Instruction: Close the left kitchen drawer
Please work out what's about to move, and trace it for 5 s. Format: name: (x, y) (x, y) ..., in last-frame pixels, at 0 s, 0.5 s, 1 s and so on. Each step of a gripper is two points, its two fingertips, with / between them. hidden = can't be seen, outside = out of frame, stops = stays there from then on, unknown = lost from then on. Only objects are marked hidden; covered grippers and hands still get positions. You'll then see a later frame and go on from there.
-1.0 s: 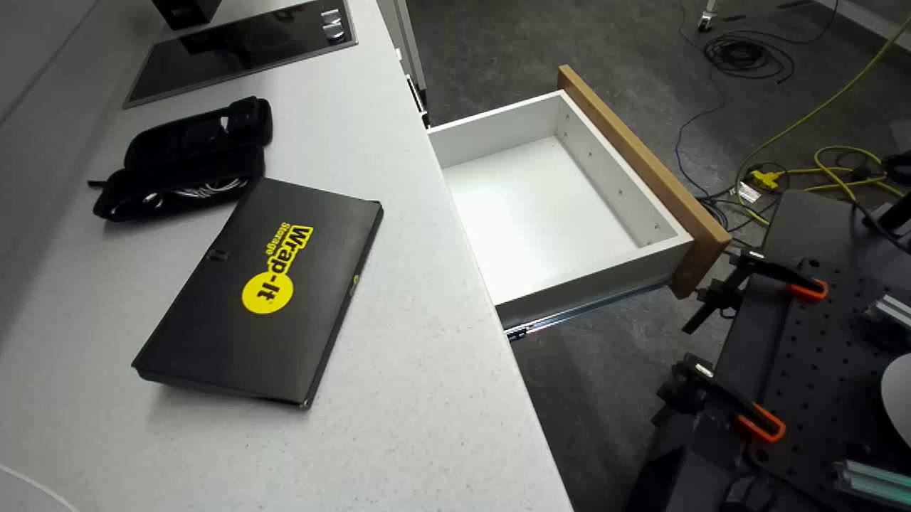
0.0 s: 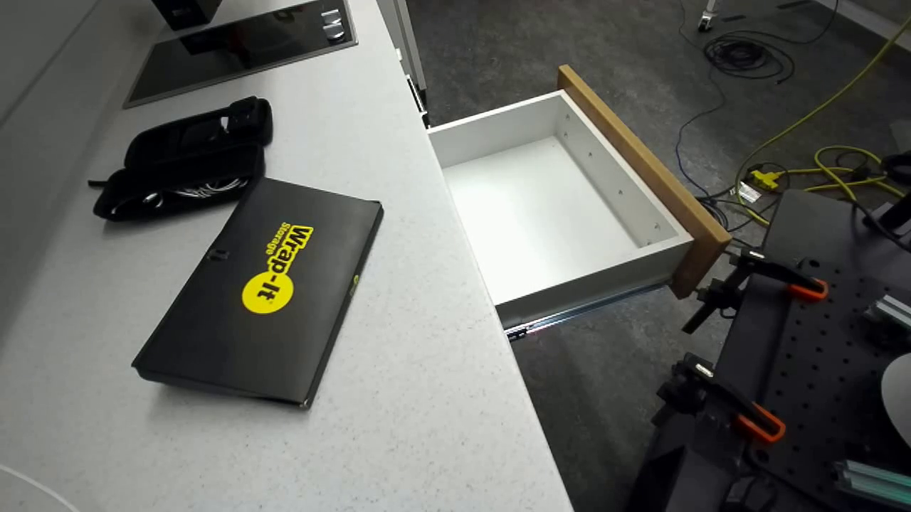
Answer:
white drawer with wooden front: (567, 208) (567, 208) (567, 208) (567, 208) (567, 208) (567, 208) (560, 210) (539, 217) (499, 229) (481, 234) (478, 235)
robot gripper: outside (702, 43)/(772, 3) (700, 44)/(772, 4) (698, 68)/(754, 27) (677, 98)/(717, 66) (647, 124)/(686, 88) (620, 136)/(661, 104) (599, 140)/(636, 111) (567, 153)/(601, 120) (555, 158)/(587, 123) (554, 161)/(585, 125)

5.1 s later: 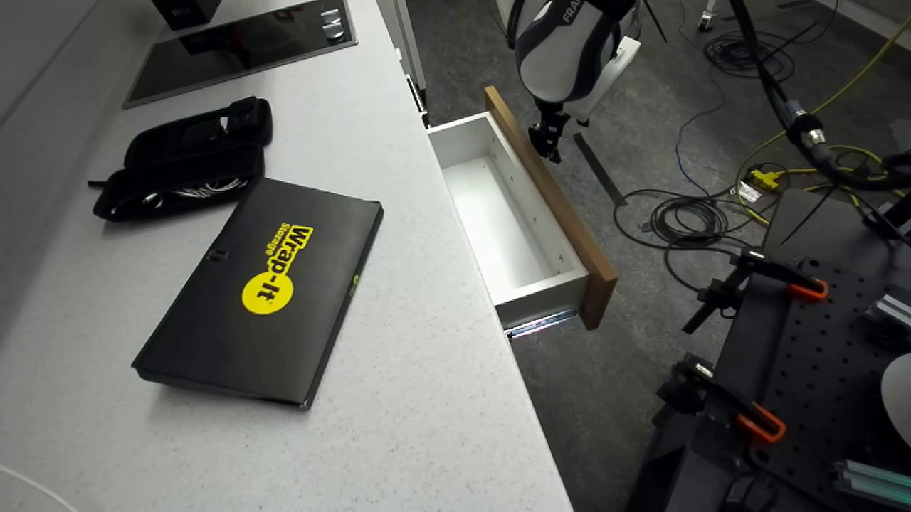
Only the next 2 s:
white drawer with wooden front: (478, 235) (455, 241) (407, 256) hidden hidden
robot gripper: (554, 161)/(585, 125) (531, 177)/(562, 143) (494, 193)/(522, 159) (471, 202)/(498, 171) (457, 208)/(484, 178)

